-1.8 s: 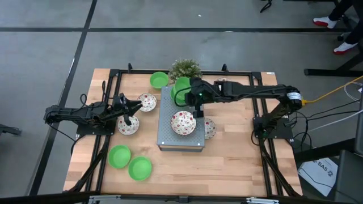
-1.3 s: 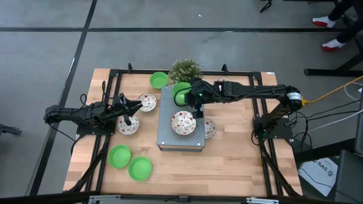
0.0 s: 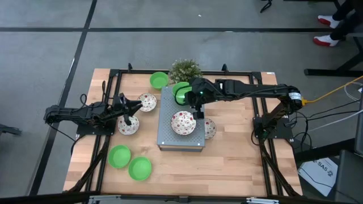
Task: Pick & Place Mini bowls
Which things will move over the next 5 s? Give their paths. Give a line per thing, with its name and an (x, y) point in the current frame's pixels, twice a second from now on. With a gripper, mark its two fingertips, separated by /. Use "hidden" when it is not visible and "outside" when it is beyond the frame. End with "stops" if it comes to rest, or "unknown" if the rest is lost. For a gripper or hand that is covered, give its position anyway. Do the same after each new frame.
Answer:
robot's right gripper: (184, 102)/(184, 100) (181, 99)/(181, 99) (179, 96)/(179, 96) (178, 97)/(178, 97) (187, 92)/(187, 91) (197, 92)/(197, 92) (215, 82)/(215, 82) (219, 89)/(219, 89) (218, 91)/(221, 87) (218, 93)/(222, 89) (221, 93)/(222, 93)

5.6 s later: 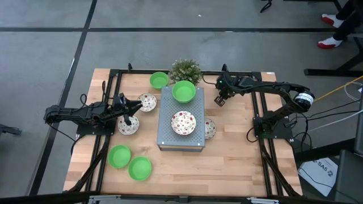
floral patterned mini bowl: hidden hidden (227, 74) (221, 72) (212, 95) (206, 114) (204, 129) (195, 129) (189, 122) (188, 118) (187, 118)
robot's right gripper: (220, 95)/(220, 95) (218, 91)/(218, 91) (220, 79)/(220, 78) (216, 79)/(216, 79) (211, 103)/(211, 102) (209, 133)/(208, 133) (208, 143)/(208, 142) (198, 147)/(197, 146) (190, 133)/(190, 132) (190, 130)/(190, 129) (190, 128)/(190, 128)

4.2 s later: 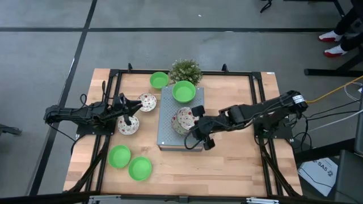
robot's right gripper: (190, 130)/(190, 129) (190, 130)/(190, 129) (190, 128)/(190, 127) (190, 127)/(189, 126) (189, 128)/(189, 127) (188, 127)/(187, 125) (189, 128)/(188, 127) (187, 132)/(186, 129) (188, 132)/(186, 127) (186, 130)/(184, 124) (189, 132)/(188, 127)

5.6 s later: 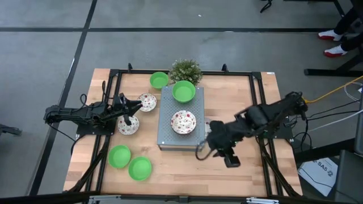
floral patterned mini bowl: (206, 129) (206, 129) (206, 129) (206, 129) (206, 129) (206, 129) (207, 129) (210, 126) (213, 123) (216, 120) (217, 116)
robot's right gripper: (213, 156)/(211, 151) (223, 160)/(222, 154) (222, 124)/(224, 119) (217, 116)/(220, 113) (214, 120)/(219, 116) (210, 125)/(214, 121) (211, 125)/(213, 123) (212, 125)/(212, 124) (217, 118)/(217, 117) (219, 110)/(220, 110) (221, 107)/(221, 107)

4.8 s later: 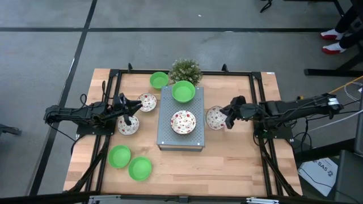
floral patterned mini bowl: (217, 118) (217, 113) (213, 110) (201, 113) (192, 116) (188, 117) (185, 118) stops
robot's right gripper: (220, 109)/(220, 109) (221, 103)/(221, 103) (220, 98)/(220, 98) (206, 97)/(206, 97) (186, 109)/(186, 109) (186, 102)/(186, 102) (185, 106)/(186, 105) (185, 107)/(186, 102) (184, 106)/(184, 100) (190, 107)/(190, 100) (205, 118)/(204, 112)

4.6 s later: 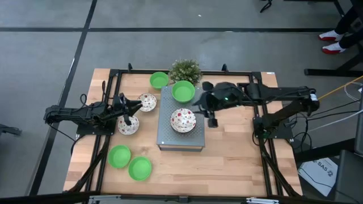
robot's right gripper: (193, 110)/(193, 103) (208, 120)/(207, 114) (213, 132)/(211, 127) (219, 133)/(217, 128) (222, 129)/(221, 124) (225, 129)/(224, 123) (229, 128)/(228, 122) stops

